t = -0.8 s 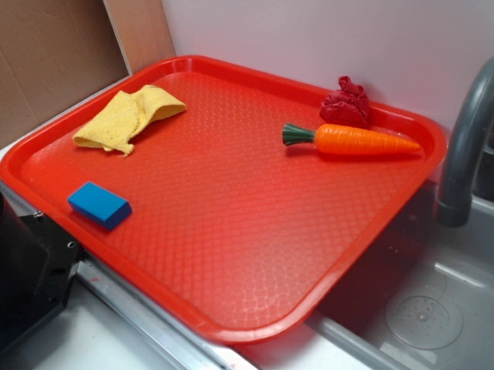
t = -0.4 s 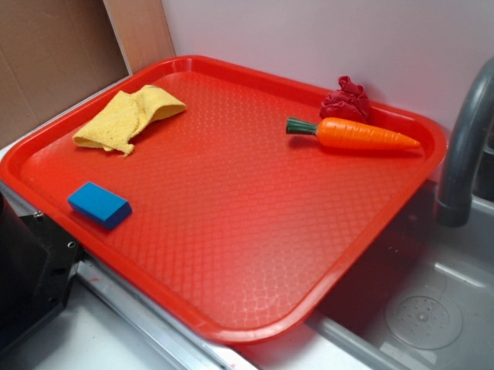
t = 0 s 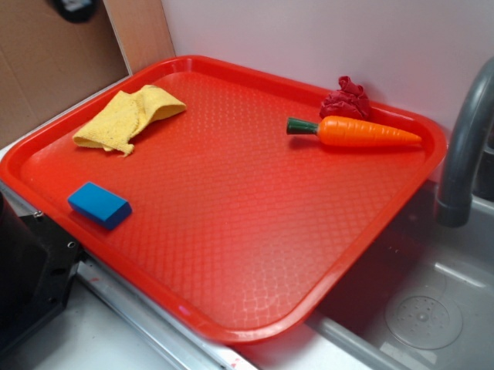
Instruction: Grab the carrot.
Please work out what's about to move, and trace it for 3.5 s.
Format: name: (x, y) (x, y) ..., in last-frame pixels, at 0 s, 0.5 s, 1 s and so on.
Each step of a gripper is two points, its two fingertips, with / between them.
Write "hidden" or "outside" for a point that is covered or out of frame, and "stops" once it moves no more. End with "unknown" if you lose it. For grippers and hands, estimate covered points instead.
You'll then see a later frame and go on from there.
orange toy carrot: (353, 132) (353, 131) (353, 131) (353, 130) (358, 144) (358, 154) (348, 152) (296, 117)
crumpled red paper: (345, 105) (345, 105) (345, 105) (345, 105) (348, 106) (350, 104) (340, 103) (301, 93)
robot's right gripper: outside/(86, 13) (171, 18)/(198, 51) (270, 61)/(294, 98) (336, 89)/(357, 127) (371, 116)/(387, 155) (381, 136)/(393, 173) (371, 150)/(381, 172) (312, 89)/(329, 107)

